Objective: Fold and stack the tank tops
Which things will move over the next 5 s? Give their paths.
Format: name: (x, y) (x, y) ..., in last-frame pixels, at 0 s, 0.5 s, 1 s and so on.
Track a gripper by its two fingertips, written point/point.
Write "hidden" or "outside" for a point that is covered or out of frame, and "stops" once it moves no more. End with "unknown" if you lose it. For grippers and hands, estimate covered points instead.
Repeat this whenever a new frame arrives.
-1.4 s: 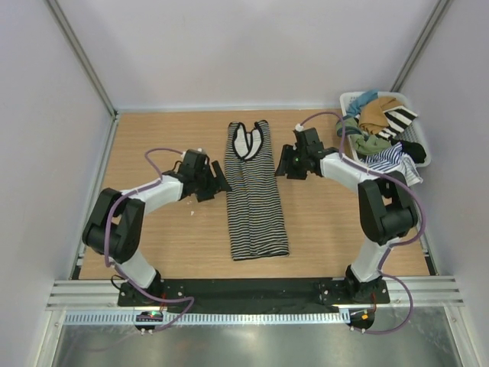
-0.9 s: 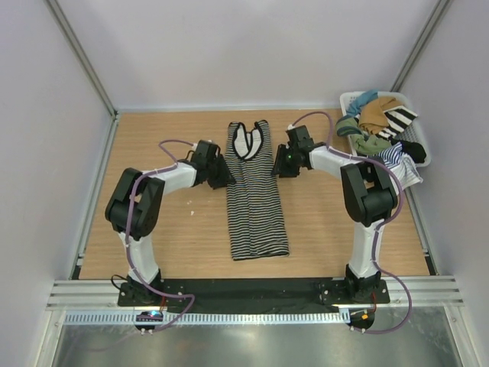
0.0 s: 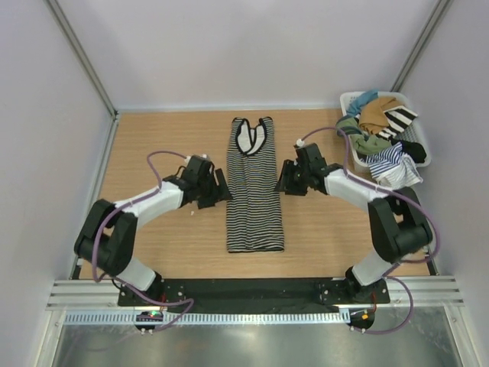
black-and-white striped tank top: (254, 187) (254, 187) (254, 187) (253, 187) (251, 185) (251, 172) (251, 160) (251, 156) (251, 154) (251, 152) (251, 149)
robot's left gripper: (216, 204)/(232, 198) (216, 243)/(233, 239) (229, 247)/(240, 244) (232, 247)/(240, 245) (229, 247)/(229, 247) (236, 222)/(236, 222) (229, 187)/(229, 187) (235, 166)/(235, 166) (234, 156)/(234, 156) (235, 155)/(235, 155) (228, 158)/(238, 153)
robot's right gripper: (275, 190)/(285, 192) (280, 238)/(288, 238) (279, 245)/(286, 246) (277, 244)/(285, 245) (278, 241)/(278, 241) (270, 214)/(270, 214) (275, 180)/(275, 180) (271, 163)/(271, 163) (272, 154)/(272, 154) (271, 153)/(271, 153) (265, 150)/(277, 154)

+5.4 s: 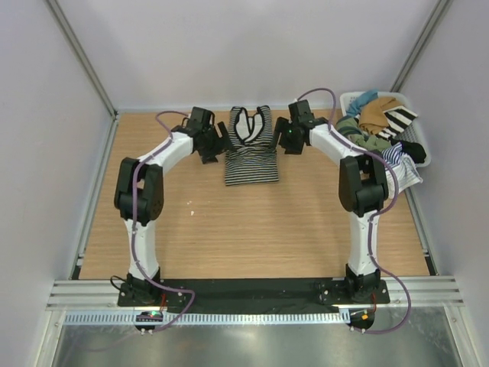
black-and-white striped tank top: (251, 148) (251, 148) (251, 148) (252, 148) (252, 148) (252, 152) (253, 174) (252, 192) (251, 194) stops
robot's left gripper: (219, 160)/(236, 150) (224, 172)/(236, 165) (239, 182)/(248, 176) (230, 184)/(241, 177) (220, 180)/(233, 175) (226, 182)/(226, 182) (226, 214)/(226, 214) (223, 235)/(223, 235) (221, 235)/(222, 235) stops
robot's right gripper: (269, 147)/(284, 152) (273, 161)/(278, 162) (266, 175)/(266, 175) (279, 175)/(284, 179) (274, 180)/(282, 183) (274, 181)/(274, 181) (281, 209)/(281, 209) (281, 214)/(287, 215) (248, 208)/(248, 208) (240, 197)/(240, 197) (242, 179)/(247, 180)

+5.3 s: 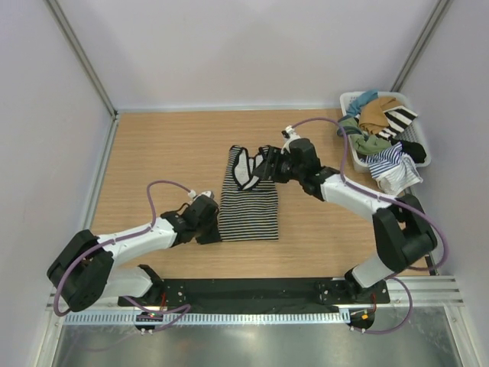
black-and-white striped tank top: (250, 196) (249, 198) (249, 201) (248, 203) (248, 208) (252, 210) (255, 207) (257, 204) (260, 200) stops
robot's left gripper: (221, 239)/(221, 239) (222, 242)/(223, 242) (222, 243)/(223, 243) (222, 244)/(222, 244) (219, 244)/(219, 244) (223, 247)/(223, 247) (230, 237)/(230, 237) (227, 220)/(227, 220) (227, 205)/(227, 205) (230, 209)/(248, 207) (241, 213)/(255, 214)
robot's right gripper: (253, 174)/(263, 175) (280, 236)/(291, 236) (276, 241)/(281, 241) (276, 242)/(276, 242) (283, 238)/(283, 238) (288, 234)/(288, 234) (292, 218)/(292, 218) (291, 201)/(291, 201) (291, 184)/(291, 184) (287, 182)/(287, 182) (286, 180)/(286, 180)

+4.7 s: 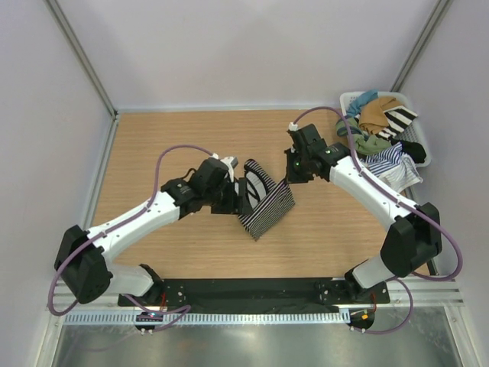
black-and-white striped tank top: (261, 200) (261, 199) (260, 198) (257, 198) (259, 199) (264, 201) (270, 203) (273, 204) (266, 201) (255, 196) (242, 192)
robot's left gripper: (235, 211)/(253, 211) (246, 214)/(256, 215) (257, 213)/(257, 213) (261, 205)/(261, 205) (287, 211)/(288, 211) (309, 223)/(309, 223) (306, 218)/(306, 217) (292, 212)/(292, 212) (277, 206)/(278, 206) (251, 201)/(251, 201) (223, 195)/(223, 195)
robot's right gripper: (287, 182)/(287, 182) (286, 180)/(286, 180) (286, 177)/(286, 177) (285, 167)/(285, 167) (299, 167)/(299, 167) (310, 172)/(310, 172) (309, 169)/(309, 169) (303, 166)/(303, 166) (287, 161)/(287, 161) (261, 158)/(261, 158) (241, 155)/(241, 155)

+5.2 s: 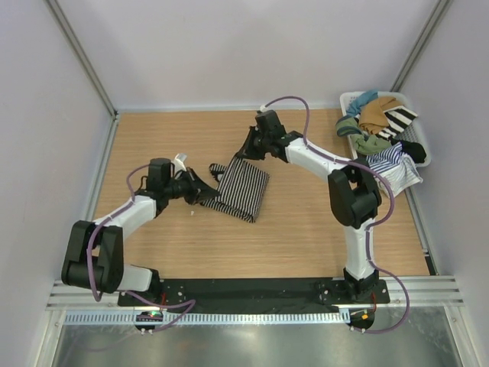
black-and-white striped tank top: (238, 190) (233, 190) (233, 190) (233, 191) (235, 196) (244, 206) (248, 211) (248, 211) (250, 209) (251, 206) (252, 205)
robot's left gripper: (219, 194)/(219, 193) (206, 199)/(207, 198) (194, 202)/(203, 192) (202, 209)/(213, 200) (204, 203)/(206, 202) (218, 186)/(229, 181) (217, 187)/(225, 183) (222, 203)/(229, 199) (227, 200)/(227, 200) (219, 195)/(229, 190) (243, 203)/(247, 202)
robot's right gripper: (239, 155)/(239, 155) (224, 159)/(230, 160) (234, 146)/(244, 147) (249, 168)/(258, 167) (251, 178)/(251, 178) (272, 218)/(282, 218) (270, 192)/(279, 193) (269, 192)/(275, 192) (276, 190)/(276, 190) (270, 183)/(282, 187) (266, 204)/(266, 204)

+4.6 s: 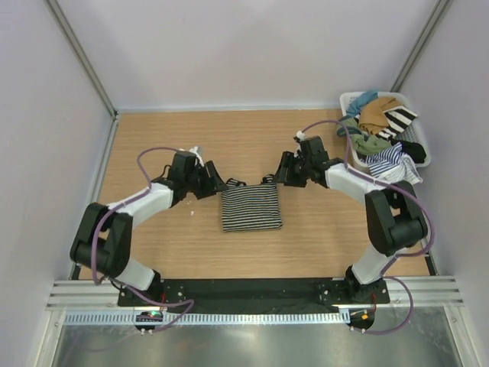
black-and-white striped tank top: (251, 206) (252, 205) (252, 205) (253, 205) (253, 206) (251, 205) (250, 205) (216, 204) (191, 206) (189, 206) (175, 204)
robot's left gripper: (217, 192)/(228, 188) (244, 211)/(247, 211) (236, 229)/(238, 228) (240, 211)/(243, 209) (234, 225)/(236, 224) (221, 215)/(231, 211) (200, 211)/(216, 205) (184, 203)/(202, 196) (181, 200)/(199, 193) (213, 210)/(230, 206) (195, 198)/(209, 189)
robot's right gripper: (273, 181)/(283, 184) (266, 216)/(266, 216) (274, 224)/(274, 224) (266, 205)/(266, 205) (269, 213)/(269, 213) (277, 205)/(285, 208) (275, 205)/(287, 207) (230, 194)/(236, 195) (238, 161)/(253, 165) (347, 137)/(363, 146) (356, 136)/(375, 145)

